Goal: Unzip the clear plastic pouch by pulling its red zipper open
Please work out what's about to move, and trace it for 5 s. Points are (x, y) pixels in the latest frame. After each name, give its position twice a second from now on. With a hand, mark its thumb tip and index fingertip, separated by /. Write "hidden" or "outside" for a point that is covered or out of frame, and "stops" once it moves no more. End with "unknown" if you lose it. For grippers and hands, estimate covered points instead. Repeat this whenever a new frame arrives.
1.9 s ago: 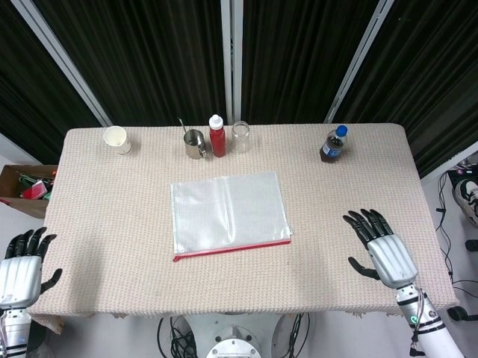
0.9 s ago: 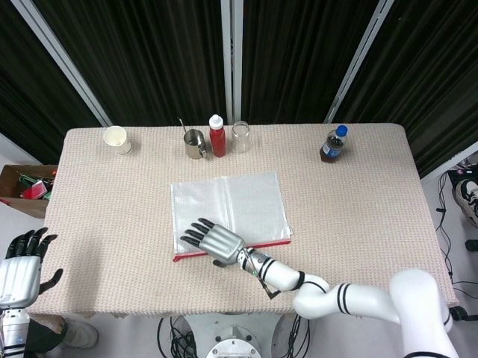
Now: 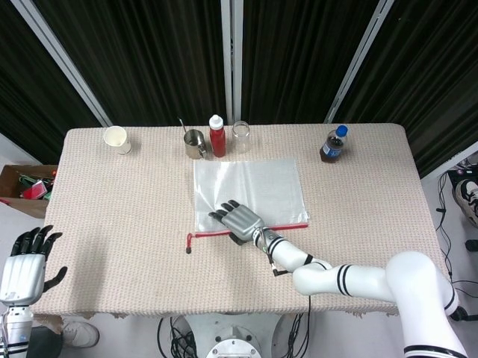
clear plastic pouch with red zipper: (249, 195) (276, 199) (276, 199) (276, 199) (276, 199) (276, 199) (276, 199) (275, 200) (269, 204) (255, 211) (245, 215)
left robot hand: (66, 267)/(62, 233) (67, 269)/(63, 236) (65, 271)/(60, 237) (66, 271)/(61, 238) (66, 272)/(62, 238) (66, 272)/(62, 239) (66, 272)/(62, 239) (67, 272)/(63, 238) (90, 265)/(88, 233) (142, 253)/(145, 221) (184, 249)/(192, 216)
right robot hand: (229, 234)/(208, 214) (267, 250)/(243, 221) (242, 264)/(215, 238) (239, 275)/(210, 252) (233, 273)/(219, 266) (228, 268)/(224, 271) (228, 268)/(225, 272) (225, 269)/(223, 273) (216, 266)/(214, 270) (201, 260)/(199, 264) (190, 257)/(188, 262)

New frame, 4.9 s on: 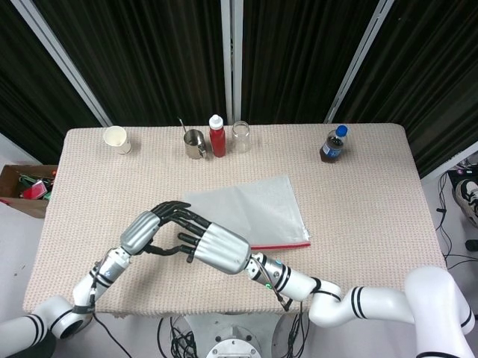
clear plastic pouch with red zipper: (246, 215) (243, 216) (242, 216) (240, 217) (236, 218) (232, 222) (232, 227) (224, 222) (219, 217) stops
left robot hand: (184, 248)/(190, 215) (187, 257)/(203, 219) (191, 252)/(208, 222) (193, 252)/(207, 226) (194, 250)/(202, 234) (195, 246)/(195, 240) (189, 241)/(189, 235) (178, 230)/(177, 225) (171, 229)/(170, 225) (165, 235)/(167, 222) (121, 242)/(122, 213)
right robot hand: (190, 257)/(188, 262) (188, 257)/(186, 261) (187, 254)/(184, 259) (184, 254)/(182, 258) (196, 255)/(194, 259) (207, 256)/(205, 260) (217, 256)/(215, 260) (247, 259)/(245, 263) (279, 258)/(277, 263) (307, 251)/(300, 239) (349, 246)/(341, 204)

